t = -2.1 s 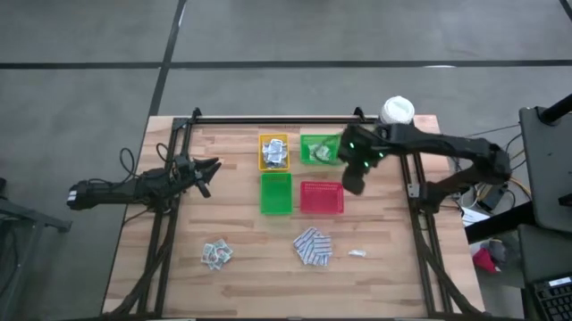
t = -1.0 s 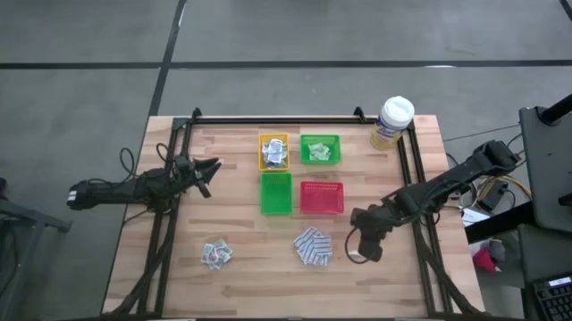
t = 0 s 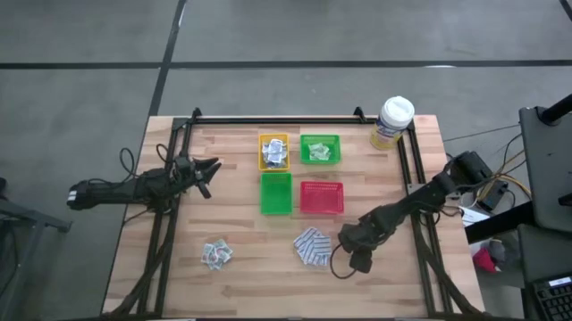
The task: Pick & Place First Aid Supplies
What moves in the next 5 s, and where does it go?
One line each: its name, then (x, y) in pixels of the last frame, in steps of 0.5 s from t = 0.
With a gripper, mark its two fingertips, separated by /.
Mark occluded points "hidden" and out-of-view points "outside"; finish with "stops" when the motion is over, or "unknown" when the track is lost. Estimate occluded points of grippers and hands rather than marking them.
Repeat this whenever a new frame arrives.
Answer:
white ointment packet: hidden hidden hidden hidden hidden (328, 188) (326, 160) hidden (314, 151) stops
robot's right gripper: (359, 257)/(360, 253) (359, 256)/(360, 252) (359, 255)/(360, 254) (363, 263)/(363, 262) (340, 242)/(340, 241) (328, 190)/(328, 189) (330, 154)/(331, 153) (318, 148)/(318, 147) (322, 151)/(323, 150) (321, 151)/(321, 150) (320, 150)/(321, 146)

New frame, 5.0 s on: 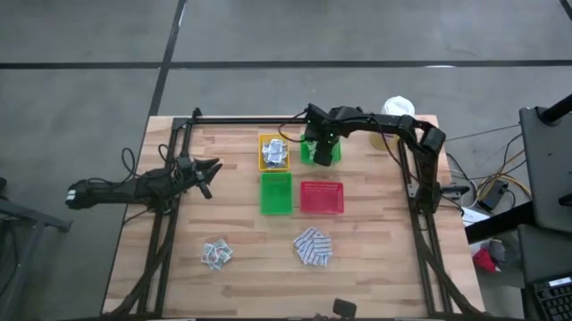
robot's left gripper: (219, 161)/(222, 165) (219, 161)/(222, 165) (219, 161)/(222, 165) (219, 161)/(222, 165) (219, 161)/(222, 165) (220, 161)/(222, 165) (224, 168)/(226, 174) (224, 168)/(225, 173) (227, 172)/(228, 177) (221, 188)/(221, 194) (222, 209)/(221, 215)
robot's right gripper: (320, 150)/(321, 146) (322, 148)/(324, 143) (328, 163)/(329, 160) (338, 180)/(338, 177) (345, 178)/(346, 175) (353, 176)/(352, 172) (356, 178)/(355, 175) (357, 177)/(356, 174) (367, 171)/(366, 168) (371, 172)/(369, 168) (374, 171)/(373, 168)

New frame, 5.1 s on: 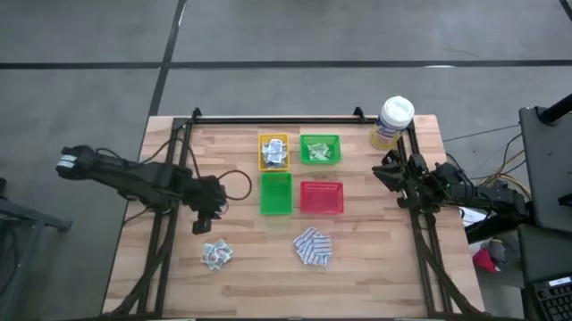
small printed sachet: (220, 246) (220, 246) (220, 246) (220, 246) (220, 246) (220, 246) (220, 246) (222, 246) (237, 227) (249, 212) hidden
robot's left gripper: (222, 211)/(221, 217) (216, 232)/(214, 238) (221, 234)/(220, 240) (220, 236)/(220, 242) (222, 238)/(222, 244) (224, 238)/(224, 244) (224, 240)/(224, 243) (225, 242)/(225, 242) (227, 229)/(227, 229) (260, 196)/(260, 196) (270, 173)/(270, 173)

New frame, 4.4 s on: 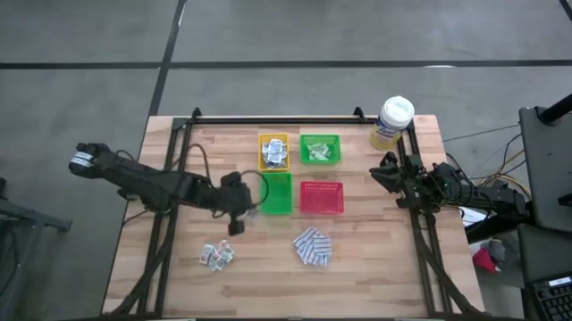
small printed sachet: (249, 212) hidden hidden hidden hidden hidden (279, 192) stops
robot's left gripper: (255, 206)/(255, 206) (268, 171)/(268, 171) (272, 181)/(272, 181) (280, 183)/(280, 183) (278, 183)/(278, 183) (276, 181)/(279, 182) (260, 200)/(262, 203) (225, 227)/(228, 230) (206, 236)/(210, 238) (209, 249)/(213, 251) (208, 259)/(212, 260)

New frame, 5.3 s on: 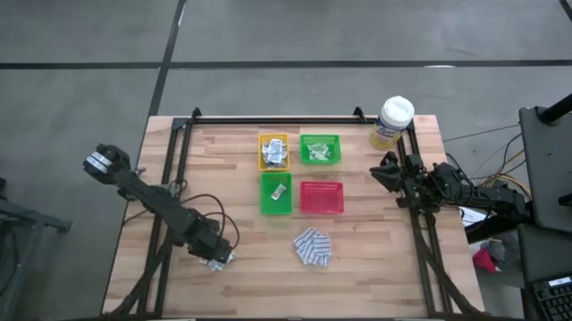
small printed sachet: (206, 252) (206, 252) (206, 252) (206, 252) (206, 252) (206, 252) (203, 253) (199, 253) stops
robot's left gripper: (208, 259)/(212, 260) (208, 259)/(212, 260) (209, 259)/(211, 260) (210, 259)/(210, 259) (211, 260)/(213, 261) (212, 258)/(214, 258) (212, 259)/(214, 259) (206, 257)/(209, 258) (200, 252)/(203, 252) (192, 243)/(194, 243) (205, 241)/(208, 242)

